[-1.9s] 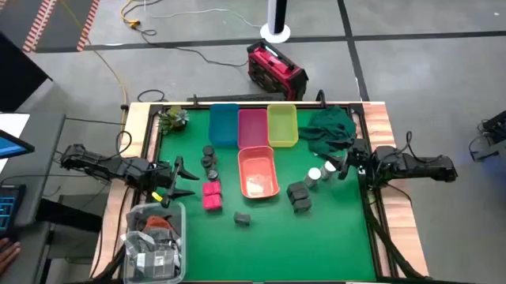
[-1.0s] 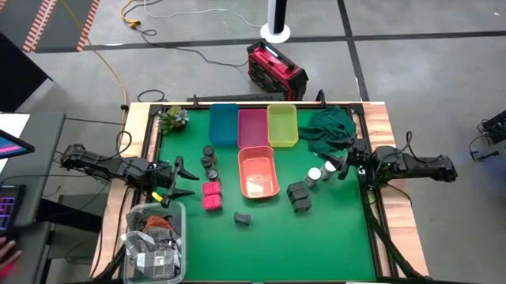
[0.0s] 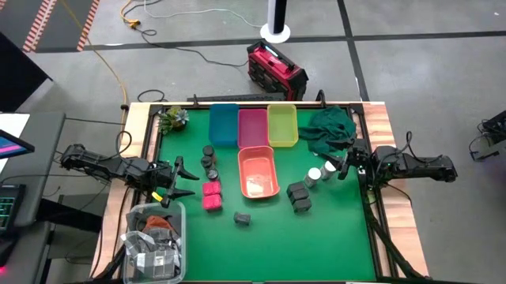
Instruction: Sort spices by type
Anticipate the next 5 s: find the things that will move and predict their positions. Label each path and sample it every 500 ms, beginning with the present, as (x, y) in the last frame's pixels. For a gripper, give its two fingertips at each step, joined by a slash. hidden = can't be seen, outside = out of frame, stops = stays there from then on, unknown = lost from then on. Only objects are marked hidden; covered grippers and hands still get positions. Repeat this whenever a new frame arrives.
robot's left gripper: (199, 182)/(195, 194) (199, 182)/(195, 194) (199, 182)/(195, 194) (197, 176)/(193, 187) (196, 172)/(192, 183) (194, 167)/(192, 180) (199, 169)/(198, 181) (198, 169)/(197, 182) (198, 170)/(196, 183) (198, 169)/(197, 182) (198, 162)/(198, 175)
robot's right gripper: (321, 153)/(325, 141) (321, 153)/(325, 141) (321, 153)/(325, 141) (325, 144)/(328, 135) (320, 154)/(321, 143) (297, 168)/(301, 152) (317, 184)/(316, 167) (316, 183)/(313, 163) (315, 183)/(312, 170) (304, 165)/(302, 153) (282, 129)/(282, 117)

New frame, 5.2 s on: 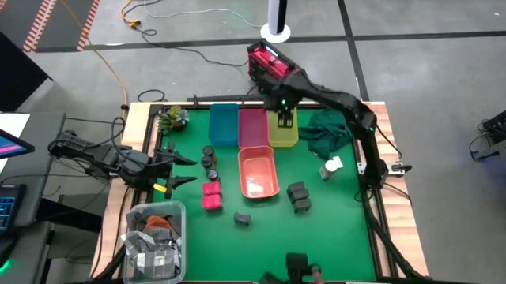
white-capped spice jar: (327, 170) (327, 170) (327, 170) (327, 170) (327, 170) hidden hidden hidden hidden (290, 131) (291, 131)
robot's left gripper: (198, 165)/(197, 178) (197, 167)/(197, 181) (197, 168)/(196, 182) (197, 171)/(195, 185) (195, 176)/(193, 189) (196, 175)/(194, 188) (195, 175)/(194, 188) (195, 172)/(195, 185) (198, 167)/(198, 180) (198, 174)/(198, 187) (197, 169)/(198, 182)
robot's right gripper: (285, 117)/(286, 106) (284, 124)/(284, 114) (284, 119)/(285, 108) (291, 117)/(294, 102) (309, 152)/(312, 137) (329, 172)/(332, 155) (331, 176)/(332, 161) (318, 160)/(320, 149) (291, 133)/(292, 121) (290, 136)/(293, 124) (287, 131)/(291, 118)

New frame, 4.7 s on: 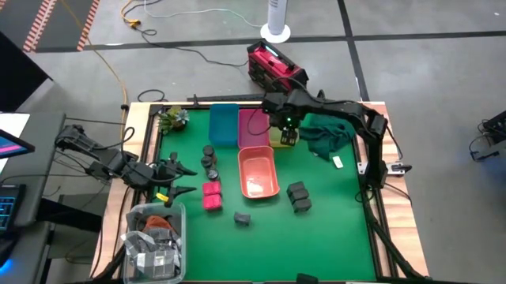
black-capped spice jar: (210, 155) (210, 155) (210, 155) (210, 155) hidden hidden hidden hidden hidden hidden (225, 122)
robot's left gripper: (198, 175)/(197, 189) (197, 163)/(199, 176) (199, 146)/(204, 157) (205, 144)/(211, 154) (206, 142)/(214, 155) (206, 146)/(211, 155) (201, 148)/(204, 156) (212, 116)/(216, 125) (222, 109)/(226, 117) (223, 114)/(226, 124) (222, 107)/(225, 121)
robot's right gripper: (289, 136)/(292, 123) (280, 132)/(283, 118) (262, 139)/(265, 124) (263, 146)/(266, 130) (265, 144)/(268, 128) (271, 148)/(274, 132) (272, 152)/(275, 136) (269, 153)/(273, 137) (266, 166)/(270, 150) (267, 169)/(272, 154) (273, 166)/(277, 151)

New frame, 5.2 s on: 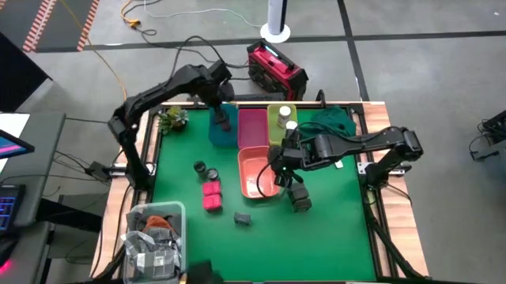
black-capped spice jar: (202, 170) (202, 170) (202, 170) (202, 170) hidden hidden hidden hidden (218, 131) stops
robot's left gripper: (221, 105)/(225, 120) (199, 145)/(199, 164) (202, 155)/(200, 173) (201, 158)/(200, 174) (200, 162)/(199, 171) (203, 150)/(203, 160) (213, 123)/(215, 133) (216, 124)/(218, 133) (214, 118)/(218, 132) (214, 127)/(216, 143) (215, 167)/(215, 184)
robot's right gripper: (273, 166)/(277, 150) (286, 176)/(291, 159) (285, 182)/(290, 165) (284, 182)/(288, 165) (283, 178)/(288, 161) (283, 177)/(288, 160) (280, 173)/(285, 157) (271, 171)/(277, 155) (270, 165)/(276, 150) (267, 149)/(275, 135) (268, 142)/(277, 129)

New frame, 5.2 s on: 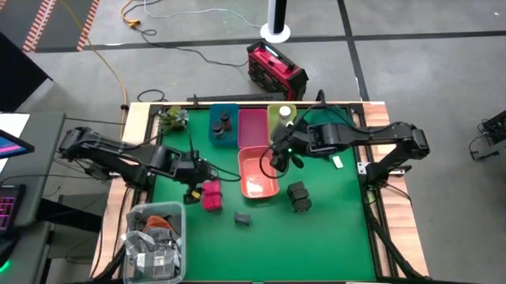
robot's left gripper: (205, 174)/(205, 190) (205, 176)/(198, 192) (198, 182)/(189, 198) (198, 184)/(191, 201) (191, 179)/(186, 197) (190, 180)/(186, 198) (190, 179)/(186, 198) (185, 167)/(182, 187) (187, 158)/(186, 179) (189, 157)/(189, 177) (191, 162)/(190, 182)
robot's right gripper: (270, 149)/(278, 135) (272, 162)/(276, 146) (273, 177)/(277, 161) (259, 216)/(260, 199) (239, 226)/(238, 209) (241, 225)/(240, 209) (243, 224)/(242, 213) (235, 215)/(234, 204) (232, 152)/(234, 142) (244, 114)/(248, 106) (250, 127)/(252, 119)

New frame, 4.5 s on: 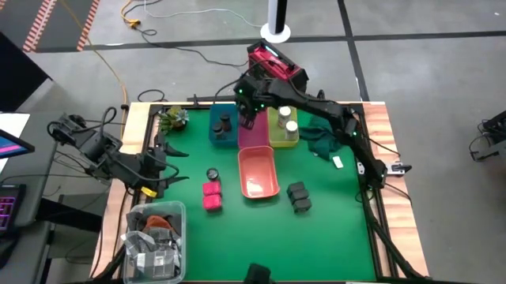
robot's left gripper: (189, 157)/(189, 177) (191, 162)/(190, 182) (191, 162)/(190, 182) (195, 163)/(195, 182) (198, 153)/(199, 170) (197, 147)/(198, 164) (196, 143)/(198, 160) (196, 143)/(198, 160) (194, 146)/(195, 162) stops
robot's right gripper: (244, 114)/(248, 106) (250, 127)/(252, 119) (253, 124)/(256, 112) (260, 159)/(260, 143) (274, 180)/(276, 165) (288, 188)/(291, 174) (288, 188)/(290, 175) (292, 171)/(296, 159) (289, 186)/(290, 173) (288, 186)/(290, 173) (295, 189)/(297, 176)

